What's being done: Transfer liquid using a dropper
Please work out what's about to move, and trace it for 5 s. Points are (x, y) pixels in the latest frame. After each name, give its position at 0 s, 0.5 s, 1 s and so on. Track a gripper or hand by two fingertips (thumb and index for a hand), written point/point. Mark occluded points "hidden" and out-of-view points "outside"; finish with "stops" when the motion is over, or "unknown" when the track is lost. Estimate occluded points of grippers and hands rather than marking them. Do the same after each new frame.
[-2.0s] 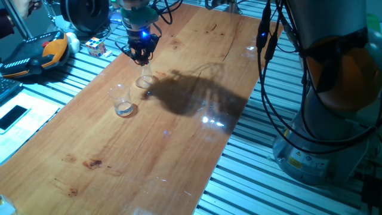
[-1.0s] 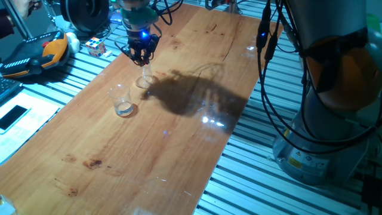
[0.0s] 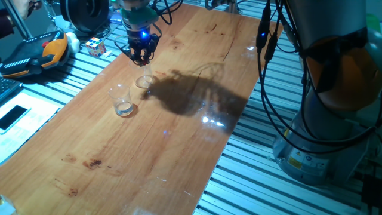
glass dropper with red bulb: (144, 71) (144, 71) (144, 71) (144, 71) (144, 71) (144, 71) (144, 70) (144, 70) (144, 69) (143, 66) (141, 60)
gripper: (141, 63)/(145, 61) (140, 62)/(145, 60) (140, 63)/(145, 60) (140, 64)/(145, 61) (141, 64)/(145, 62) (142, 62)/(144, 62) (143, 60)/(144, 60) (143, 60)/(144, 60) (143, 60)/(144, 59) (143, 57)/(143, 56) (141, 50)/(141, 49)

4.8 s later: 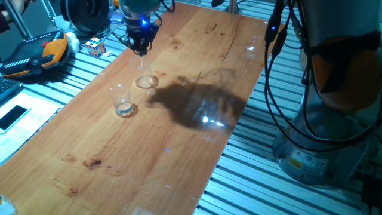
glass dropper with red bulb: (142, 62) (140, 56) (136, 54) (131, 59) (127, 67) (125, 74) (123, 81) (121, 89) (121, 92) (121, 94) (121, 96)
human hand: (27, 2)/(32, 1) outside outside outside outside (17, 4)/(23, 1) (18, 6)/(24, 3) (18, 9)/(24, 4) (19, 11)/(25, 6) (20, 13)/(26, 7) (21, 14)/(27, 9)
gripper: (141, 52)/(142, 52) (139, 45)/(139, 45) (136, 44)/(137, 43) (130, 50)/(131, 50) (126, 60)/(126, 60) (124, 66)/(124, 66) (122, 72)/(122, 72) (119, 80)/(120, 80) (119, 84)/(120, 84) (119, 86)/(120, 85) (119, 87)/(120, 87)

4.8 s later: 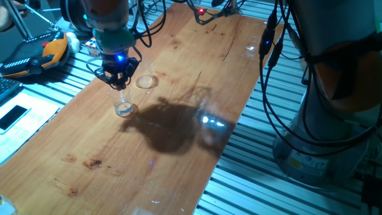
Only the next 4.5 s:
gripper: (119, 87)/(120, 86) (119, 88)/(120, 87) (119, 89)/(120, 89) (119, 90)/(121, 89) (119, 90)/(121, 89) (117, 91)/(123, 89) (116, 91)/(124, 88) (117, 86)/(126, 82) (126, 73)/(133, 70) (135, 62)/(136, 62)

